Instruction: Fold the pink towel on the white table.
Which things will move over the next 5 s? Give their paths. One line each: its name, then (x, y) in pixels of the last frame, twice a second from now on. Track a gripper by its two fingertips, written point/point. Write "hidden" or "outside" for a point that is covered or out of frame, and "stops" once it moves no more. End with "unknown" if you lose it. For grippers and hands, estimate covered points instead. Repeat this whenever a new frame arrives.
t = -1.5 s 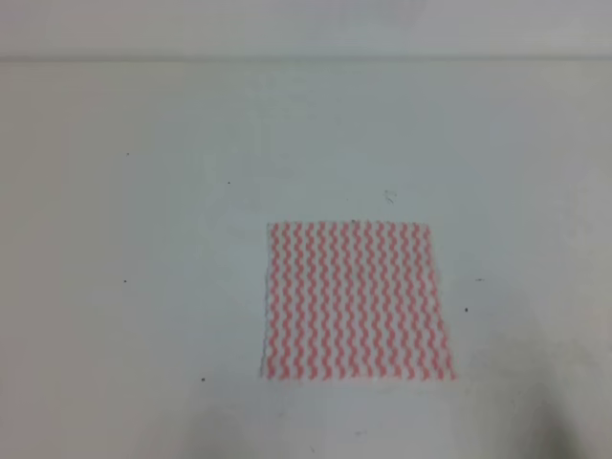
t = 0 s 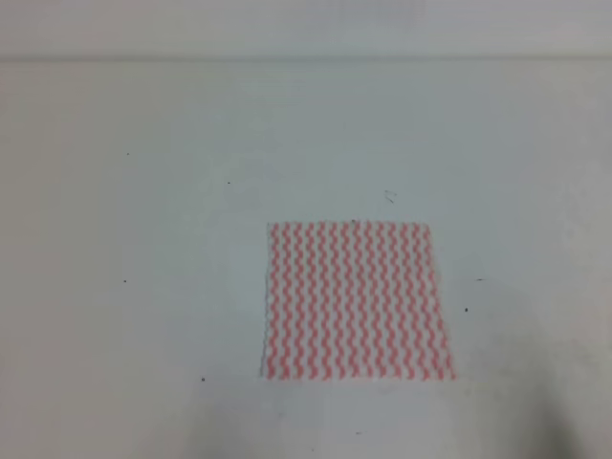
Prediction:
robot's left gripper: outside outside outside outside (46, 317)/(46, 317) (165, 284)/(165, 284) (192, 288)/(192, 288) (198, 294)/(198, 294) stops
robot's right gripper: outside outside outside outside outside (537, 323)/(537, 323) (439, 344)/(440, 345) (447, 371)/(452, 373) (451, 378)/(456, 380) (451, 382)/(456, 385) (448, 372)/(453, 374)

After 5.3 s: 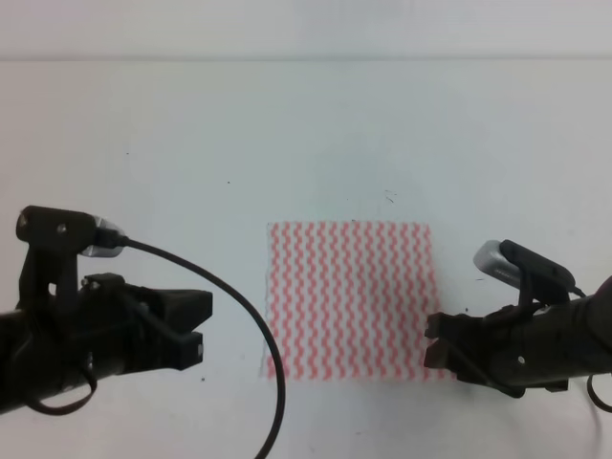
pink zigzag towel: (354, 300) (354, 300) (354, 300) (354, 300) (354, 300) (353, 300) (350, 298) (348, 297) (348, 296) (345, 292) (344, 282)
robot's left gripper: (202, 298)/(202, 298) (203, 299)/(203, 299) (204, 300)/(204, 300) (205, 301)/(205, 301) (205, 301)/(205, 301) (208, 304)/(208, 304) (231, 316)/(231, 316) (242, 312)/(242, 312) (245, 312)/(245, 312) (246, 318)/(246, 318) (257, 329)/(258, 332)
robot's right gripper: (443, 365)/(448, 368) (443, 368)/(448, 370) (443, 373)/(448, 375) (443, 378)/(447, 380) (442, 379)/(444, 381) (437, 373)/(438, 373) (418, 331)/(418, 331) (406, 328)/(406, 328) (409, 322)/(409, 323) (412, 299)/(412, 299) (415, 285)/(415, 285)

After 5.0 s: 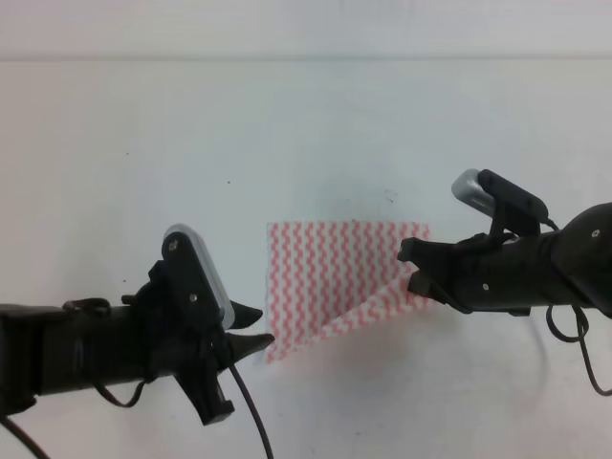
pink zigzag towel: (344, 282) (344, 280) (344, 279) (345, 279) (347, 276) (349, 273) (350, 270) (351, 268) (352, 265) (353, 261) (352, 259)
robot's left gripper: (257, 329)/(258, 332) (263, 338)/(264, 344) (265, 346)/(266, 352) (269, 344)/(270, 349) (278, 341)/(278, 341) (277, 299)/(277, 299) (280, 289)/(280, 289) (281, 286)/(281, 286) (282, 270)/(282, 270) (280, 255)/(280, 255) (277, 252)/(277, 252)
robot's right gripper: (415, 285)/(415, 285) (417, 280)/(417, 280) (417, 280)/(417, 280) (417, 279)/(417, 279) (416, 281)/(416, 281) (414, 284)/(414, 284) (425, 278)/(425, 278) (428, 274)/(428, 274) (431, 269)/(431, 269) (425, 251)/(425, 251) (424, 247)/(424, 247)

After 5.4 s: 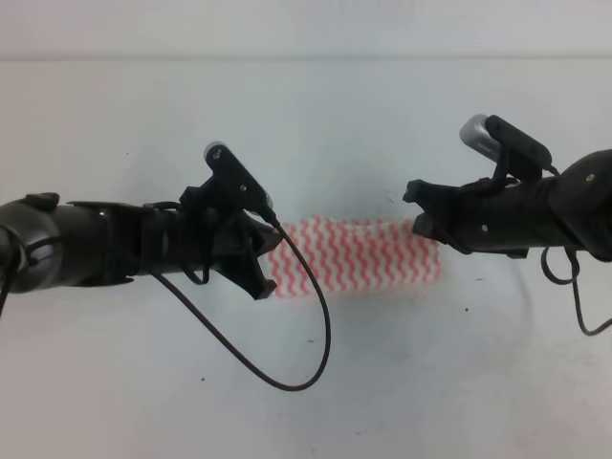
robot's left gripper: (278, 240)/(278, 240) (275, 240)/(275, 240) (277, 247)/(277, 247) (278, 248)/(278, 248) (280, 242)/(280, 242) (280, 232)/(280, 232) (279, 233)/(279, 233) (281, 233)/(281, 233) (279, 230)/(280, 231) (286, 173)/(289, 176) (330, 208)/(330, 209)

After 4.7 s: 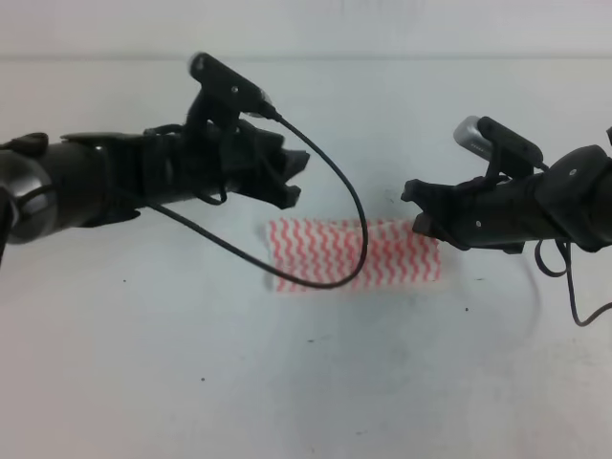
robot's left gripper: (301, 165)/(304, 167) (340, 232)/(340, 232) (375, 246)/(375, 247) (391, 253)/(391, 253) (394, 246)/(394, 246) (393, 231)/(393, 231) (389, 226)/(389, 226) (364, 182)/(364, 182) (336, 244)/(337, 244) (326, 268)/(326, 268) (318, 261)/(318, 261)
robot's right gripper: (420, 226)/(420, 226) (419, 227)/(419, 227) (419, 228)/(419, 228) (419, 228)/(419, 228) (419, 228)/(419, 228) (419, 224)/(421, 225) (425, 213)/(428, 215) (414, 216)/(415, 217) (406, 231)/(406, 231) (404, 239)/(404, 239) (403, 241)/(403, 241)

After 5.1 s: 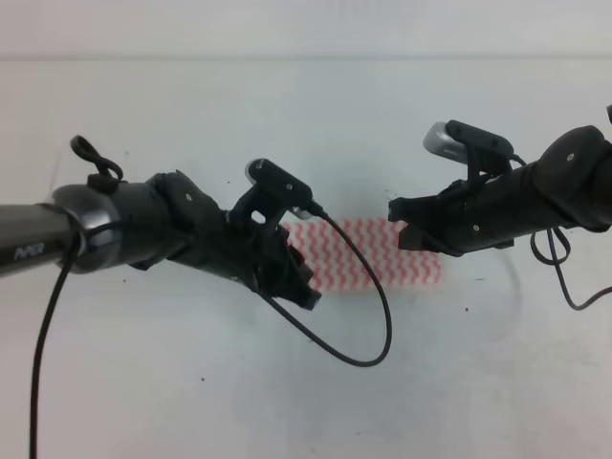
robot's left gripper: (314, 267)/(314, 267) (309, 272)/(309, 273) (303, 283)/(303, 283) (298, 262)/(299, 263) (295, 258)/(295, 258) (294, 275)/(294, 275) (296, 282)/(296, 282) (297, 282)/(297, 282) (294, 240)/(295, 240) (292, 241)/(292, 241) (306, 261)/(306, 261)
robot's right gripper: (403, 242)/(403, 242) (402, 244)/(402, 244) (401, 247)/(401, 247) (394, 247)/(394, 247) (394, 270)/(394, 270) (400, 268)/(400, 268) (426, 274)/(426, 274) (430, 271)/(430, 271) (429, 240)/(429, 240) stops

